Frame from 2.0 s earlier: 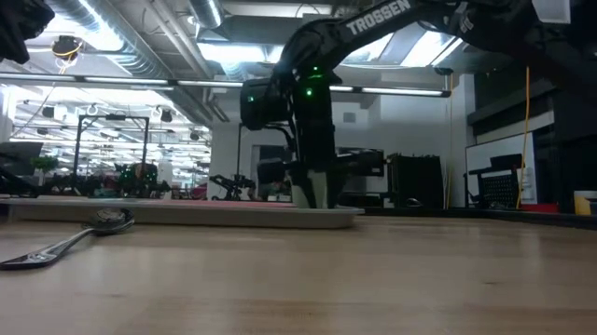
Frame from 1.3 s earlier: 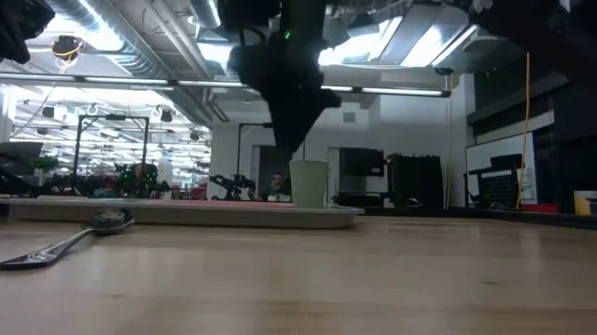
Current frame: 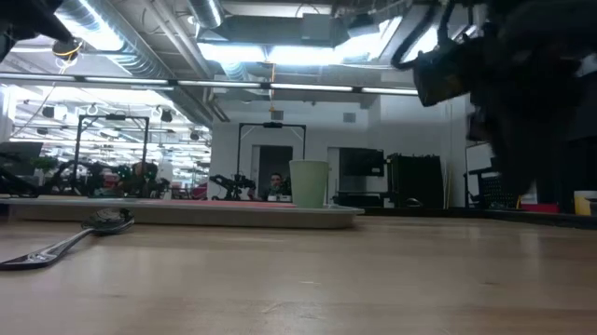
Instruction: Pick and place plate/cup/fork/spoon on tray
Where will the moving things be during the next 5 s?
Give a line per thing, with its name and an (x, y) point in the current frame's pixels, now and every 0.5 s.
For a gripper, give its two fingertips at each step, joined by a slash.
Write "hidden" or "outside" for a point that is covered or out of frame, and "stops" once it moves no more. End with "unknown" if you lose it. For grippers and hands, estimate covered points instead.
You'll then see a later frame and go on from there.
robot's left gripper: (68, 35)/(63, 33) (103, 11)/(101, 8) (141, 52)/(142, 51) (147, 57)/(149, 57) (146, 63)/(148, 63) (117, 90)/(118, 88) (116, 90)/(117, 89) (116, 90)/(117, 89) (116, 90)/(117, 89) (116, 90)/(117, 89) (140, 72)/(142, 71)
robot's right gripper: (513, 187)/(505, 192) (507, 142)/(482, 150) outside/(553, 30) (486, 17)/(463, 31) (509, 61)/(485, 74) (523, 108)/(499, 117) (515, 86)/(493, 93) (482, 101)/(471, 106) (498, 63)/(483, 69) (503, 61)/(487, 68) (503, 61)/(487, 68)

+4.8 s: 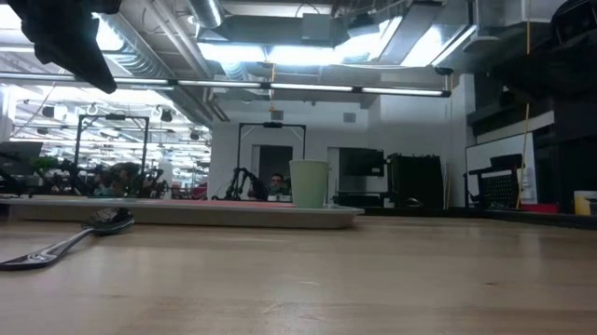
robot's left gripper: (116, 90)/(117, 89) (149, 63)/(151, 61) (156, 57)/(158, 54) (174, 61)/(177, 58) (150, 94)/(155, 89) (168, 83)/(177, 78) (107, 131)/(118, 130) (86, 200)/(99, 200) (94, 213)/(106, 212) (82, 236)/(95, 236) (79, 244)/(88, 244)

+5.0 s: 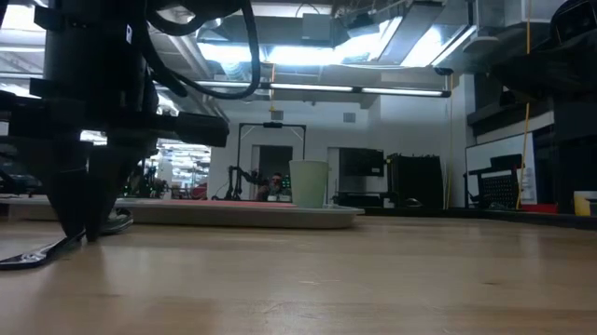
metal spoon: (68, 241) (91, 170) (114, 99) (108, 128) (107, 189) hidden hidden hidden hidden hidden hidden
robot's left gripper: (79, 244)/(88, 244) (78, 231)/(79, 232) (114, 107)/(114, 107) (115, 129)/(115, 129) (118, 188)/(118, 188) (120, 210)/(121, 210) (118, 210)/(123, 211) (121, 200)/(127, 201) (117, 170)/(123, 169) (186, 106)/(187, 103) (210, 63)/(210, 59)

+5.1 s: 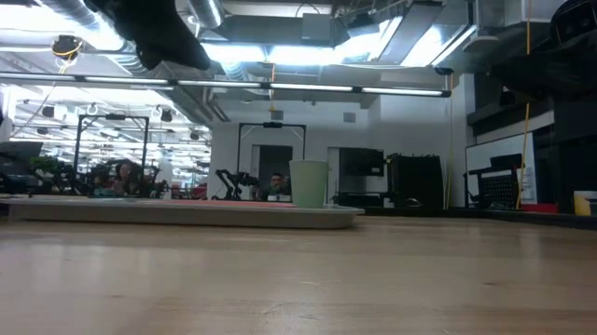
robot's left gripper: (209, 63)/(209, 59) (198, 17)/(196, 14) (163, 15)/(158, 13) (146, 27)/(142, 25) (145, 59)/(141, 58) (151, 81)/(147, 80) stops

